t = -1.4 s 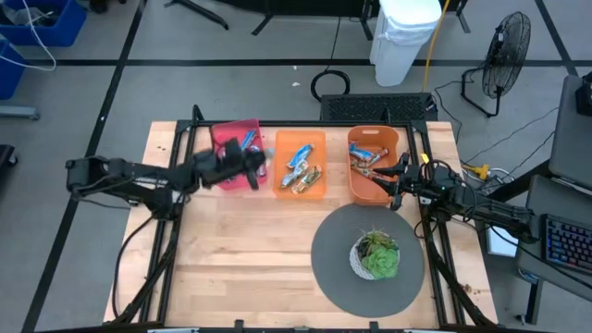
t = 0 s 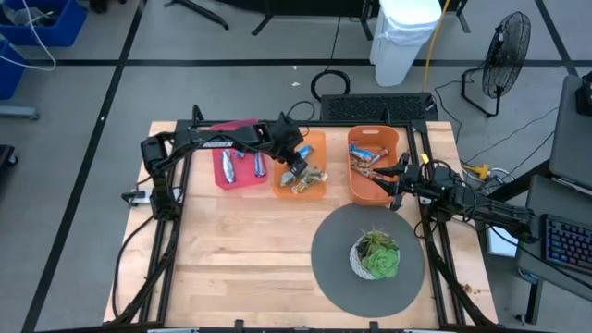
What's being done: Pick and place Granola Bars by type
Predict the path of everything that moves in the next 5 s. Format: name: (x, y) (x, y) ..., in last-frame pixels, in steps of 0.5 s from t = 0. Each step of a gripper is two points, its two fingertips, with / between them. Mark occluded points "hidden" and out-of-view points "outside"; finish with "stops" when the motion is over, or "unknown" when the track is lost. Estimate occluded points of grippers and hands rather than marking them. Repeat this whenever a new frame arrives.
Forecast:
robot's left gripper: (301, 159)/(303, 161) (291, 150)/(293, 156) (260, 169)/(262, 174) (240, 172)/(242, 178) (237, 178)/(238, 184) (237, 183)/(239, 189) stops

